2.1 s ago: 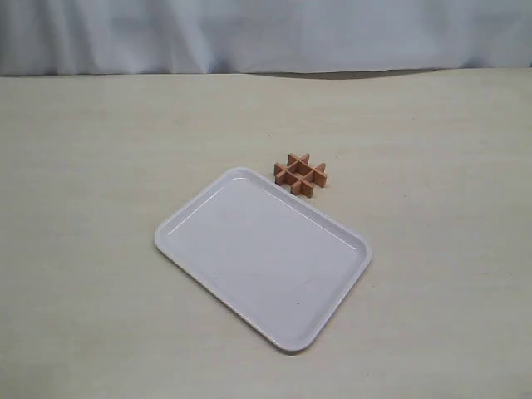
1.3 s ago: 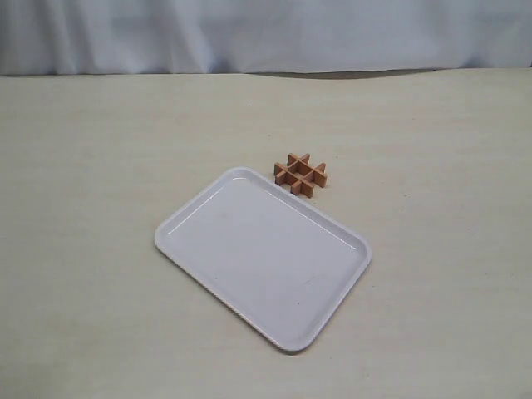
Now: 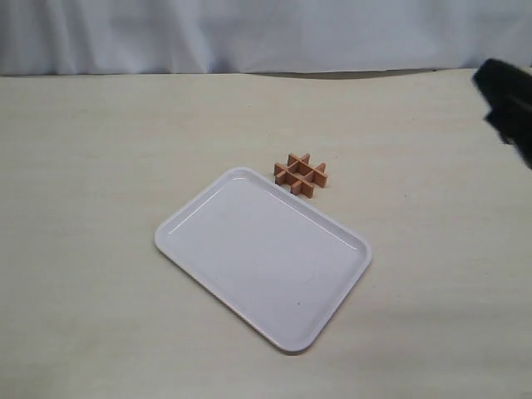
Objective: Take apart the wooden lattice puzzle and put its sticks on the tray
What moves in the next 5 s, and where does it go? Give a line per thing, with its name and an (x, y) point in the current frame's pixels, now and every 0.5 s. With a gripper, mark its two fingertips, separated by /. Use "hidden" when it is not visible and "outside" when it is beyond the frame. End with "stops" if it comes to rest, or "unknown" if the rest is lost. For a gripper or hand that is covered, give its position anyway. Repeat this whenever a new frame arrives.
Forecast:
robot's right gripper: (476, 67)/(479, 68) (328, 134)/(330, 133) (292, 177)/(294, 175) (307, 186)/(326, 178) (302, 195)/(320, 187) (302, 194)/(321, 186) (309, 188)/(312, 187) (309, 187)/(312, 186) (311, 153)/(314, 151) (300, 188)/(320, 178) (297, 190)/(317, 181)

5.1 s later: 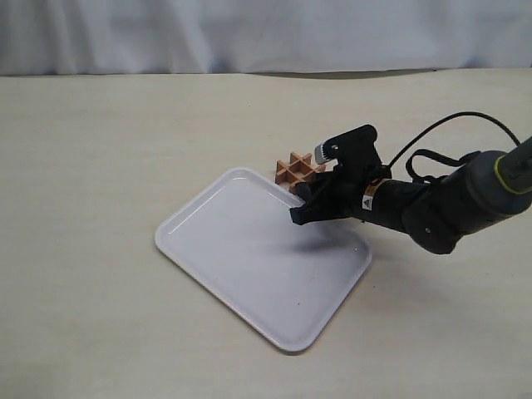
notched wooden stick: (293, 179) (297, 177) (271, 173) (253, 187) (257, 202) (258, 208) stops
notched wooden stick: (308, 170) (312, 169) (313, 169) (313, 169) (313, 169) (313, 169) (313, 169) (313, 168) (316, 153) (270, 156) (249, 201)
robot's right gripper: (298, 189)/(318, 180) (306, 186)/(309, 184) (307, 161)/(311, 159) (271, 201)/(273, 199) (264, 208)/(285, 189) (316, 166)/(344, 158) (310, 185)/(337, 175) (321, 184)/(324, 183) (325, 169)/(329, 168) (286, 168)/(288, 166) (270, 216)/(272, 212)

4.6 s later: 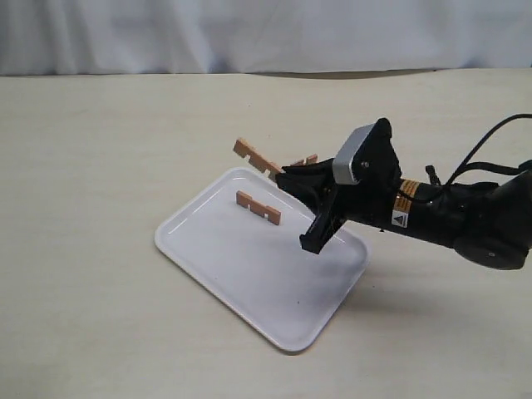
notched wooden stick: (258, 160) (247, 212) (240, 249) (239, 255) stops
robot's right gripper: (279, 179)/(281, 176) (270, 224)/(272, 220) (260, 247)/(272, 216) (305, 155)/(338, 147) (293, 170)/(344, 158) (290, 182)/(341, 166) (288, 184)/(339, 168) (287, 188)/(337, 171) (301, 182)/(325, 174) (291, 171)/(337, 157) (282, 184)/(333, 167)

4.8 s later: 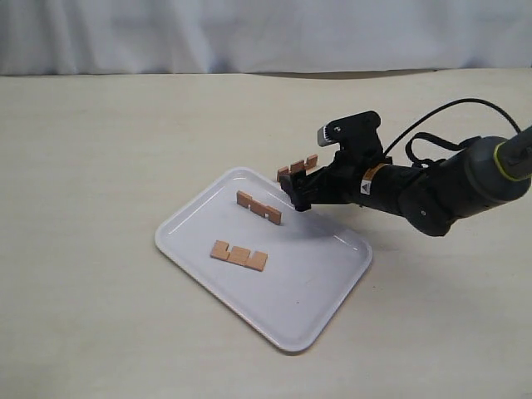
notched wooden stick: (308, 180) (310, 166) (312, 153) (271, 183) (219, 224) (199, 240) stops
robot's right gripper: (284, 181)/(335, 163) (287, 185)/(329, 170) (290, 171)/(330, 157) (205, 244)/(230, 202) (197, 259)/(221, 212) (179, 178)/(228, 138) (255, 164)/(305, 144) (258, 166)/(307, 147) (264, 169)/(313, 151) stops

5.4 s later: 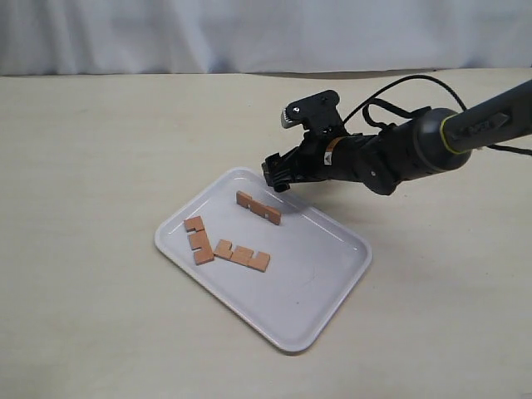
robot's right gripper: (267, 168)/(314, 149) (269, 171)/(316, 153) (274, 170)/(311, 154) (275, 150)/(315, 134) (246, 169)/(281, 136) (223, 218)/(242, 168) (203, 219)/(230, 172) (196, 223)/(232, 167) (189, 217)/(226, 161) (189, 170)/(192, 167) (207, 206)/(210, 202)

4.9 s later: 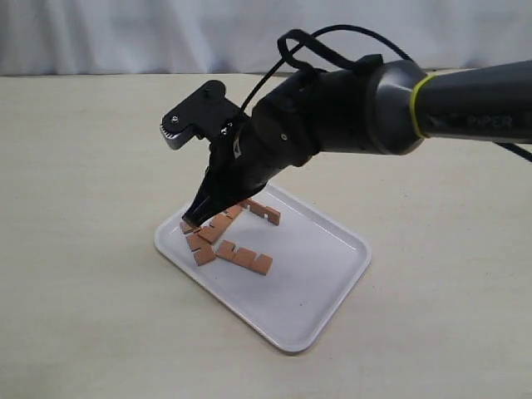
robot's right gripper: (216, 192)/(219, 189) (193, 183)/(197, 181) (345, 146)/(349, 146) (422, 187)/(427, 188) outside outside outside outside outside (530, 278)/outside (530, 279)/outside

